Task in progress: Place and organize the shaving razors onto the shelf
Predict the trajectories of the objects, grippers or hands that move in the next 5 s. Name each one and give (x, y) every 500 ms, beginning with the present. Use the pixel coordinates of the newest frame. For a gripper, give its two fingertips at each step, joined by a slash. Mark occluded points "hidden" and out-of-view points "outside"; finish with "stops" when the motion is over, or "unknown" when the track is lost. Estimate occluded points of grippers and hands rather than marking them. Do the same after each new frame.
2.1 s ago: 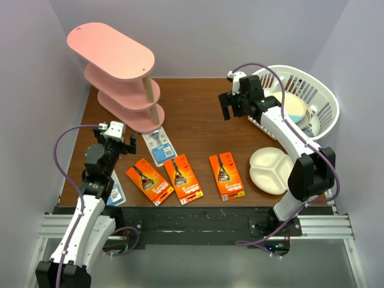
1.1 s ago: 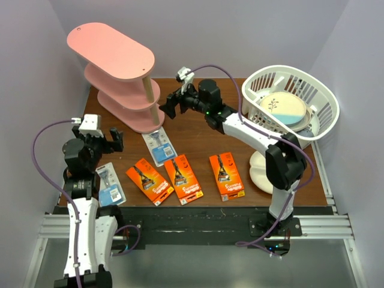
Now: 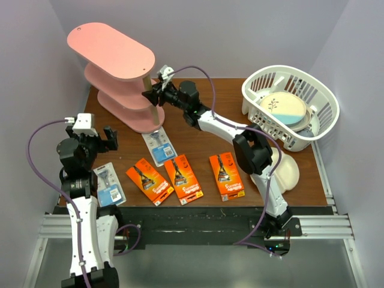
pink three-tier shelf: (121, 82) (126, 78) (141, 75) (161, 74) (166, 74) (174, 73) (178, 73) stops
robot's left gripper: (93, 130)/(115, 130) (96, 129)/(118, 130) (87, 105)/(110, 105) (94, 70)/(114, 70) (120, 66)/(134, 68) (129, 64)/(140, 66) (122, 71)/(139, 71) (117, 113)/(132, 107) (138, 144)/(149, 139) (142, 121)/(153, 128) (166, 132)/(171, 144)
robot's right gripper: (143, 92)/(147, 88) (159, 81)/(163, 76) (177, 72)/(181, 68) (202, 63)/(207, 60) (207, 65)/(212, 62) (217, 67)/(222, 64) (224, 69)/(239, 62) (233, 101)/(251, 92) (189, 147)/(198, 133) (189, 134)/(198, 118) (196, 136)/(205, 122)

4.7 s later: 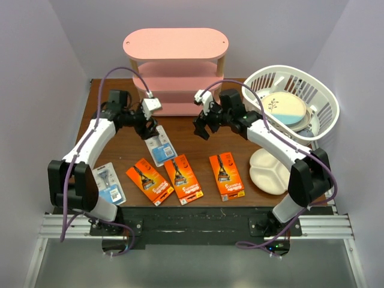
orange razor box: (183, 179) (183, 179) (184, 180) (184, 180) (184, 180) (184, 180) (184, 168) (185, 163) (186, 161) stops
blue razor blister pack: (160, 146) (160, 146) (153, 149) (142, 152) stops
robot's left gripper: (153, 121)/(159, 133) (168, 134)/(175, 144) (155, 140)/(164, 148) (122, 148)/(133, 155) (141, 134)/(151, 141) (149, 148)/(158, 151) (164, 157)/(166, 157) (167, 170)/(173, 172) (175, 161)/(181, 162) (172, 151)/(181, 152) (170, 172)/(177, 173)
robot's right gripper: (194, 133)/(204, 118) (197, 138)/(207, 124) (200, 141)/(209, 126) (200, 142)/(209, 128) (189, 161)/(194, 147) (184, 164)/(192, 153) (189, 146)/(197, 142) (204, 138)/(214, 133) (196, 154)/(205, 150) stops

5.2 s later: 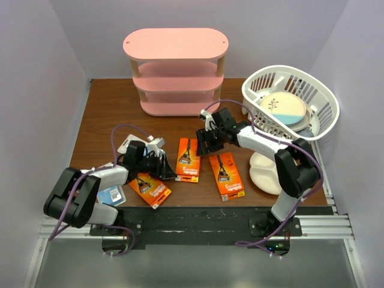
orange razor box: (188, 160) (189, 159) (189, 155) (168, 133) (159, 132) (159, 123) (161, 111) (157, 106) (156, 99) stops
robot's left gripper: (171, 174)/(177, 175) (177, 180)/(181, 180) (182, 175)/(182, 175) (165, 146)/(165, 146) (152, 145)/(152, 145) (152, 136)/(152, 136) (155, 125)/(155, 125) (150, 121)/(150, 121) (147, 113)/(147, 113) (148, 113)/(148, 113) (144, 118)/(148, 118)
robot's right gripper: (197, 154)/(206, 151) (195, 157)/(205, 157) (194, 156)/(204, 156) (198, 145)/(208, 143) (199, 145)/(209, 142) (201, 151)/(211, 148) (200, 149)/(210, 145) (201, 147)/(211, 144) (201, 147)/(211, 143) (199, 143)/(210, 139) (198, 142)/(209, 138)

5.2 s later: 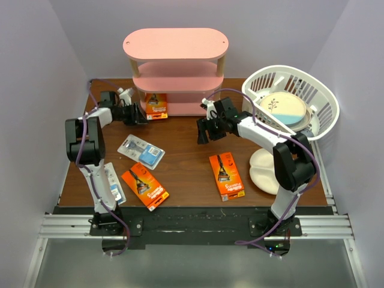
orange razor box: (227, 176) (227, 176) (227, 176) (227, 176) (227, 176) (227, 176) (222, 172) (210, 161) (205, 155) stops
robot's left gripper: (144, 122)/(148, 122) (147, 124)/(147, 124) (152, 117)/(152, 117) (152, 112)/(152, 112) (151, 116)/(153, 114) (157, 139)/(161, 138) (167, 156)/(171, 156) (171, 154)/(175, 155) (189, 166)/(195, 168) (196, 172)/(202, 173) (197, 175)/(204, 176)
robot's right gripper: (199, 142)/(209, 138) (199, 142)/(210, 138) (200, 143)/(211, 138) (200, 141)/(211, 136) (208, 147)/(222, 137) (230, 163)/(242, 153) (222, 157)/(227, 154) (207, 140)/(210, 140) (212, 140)/(224, 142) (211, 154)/(222, 158) (208, 160)/(218, 165)

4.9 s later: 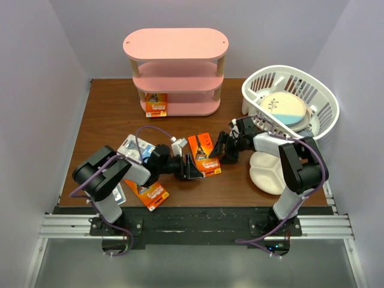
orange razor box: (204, 155) (202, 156) (195, 151) (194, 147) (192, 144) (191, 137) (189, 128) (186, 115) (183, 105) (180, 103) (180, 104)
robot's left gripper: (196, 174)/(203, 175) (201, 178)/(205, 178) (192, 172)/(192, 172) (189, 165)/(189, 165) (185, 160)/(185, 160) (184, 150)/(184, 150) (182, 145)/(182, 145) (179, 131)/(179, 131) (178, 124)/(178, 124) (175, 115)/(176, 118) (170, 120)/(173, 124)
robot's right gripper: (209, 157)/(219, 162) (207, 161)/(217, 166) (212, 161)/(222, 164) (222, 154)/(234, 155) (227, 149)/(238, 150) (228, 150)/(240, 151) (221, 146)/(232, 147) (219, 144)/(230, 146) (218, 146)/(229, 148) (216, 142)/(227, 144) (214, 138)/(223, 140)

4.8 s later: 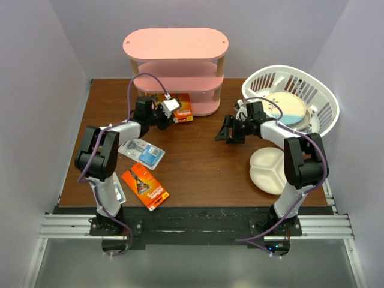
orange razor box: (145, 186) (145, 186) (145, 186) (145, 186) (145, 186) (145, 186) (145, 186) (145, 186) (146, 186) (158, 177) (159, 176)
robot's left gripper: (172, 117)/(174, 121) (165, 122)/(165, 122) (135, 108)/(135, 108) (127, 113)/(127, 113) (128, 113)/(128, 113) (129, 115)/(129, 115) (131, 145)/(142, 145) (120, 172)/(131, 164) (128, 181)/(137, 173) (147, 173)/(153, 168) (146, 173)/(154, 167)
robot's right gripper: (215, 139)/(225, 142) (197, 124)/(199, 124) (183, 122)/(183, 122) (181, 121)/(181, 121) (178, 119)/(178, 119) (179, 120)/(179, 120) (165, 145)/(169, 132) (153, 190)/(160, 181) (153, 186)/(157, 184) (180, 170)/(183, 169) (198, 171)/(206, 169)

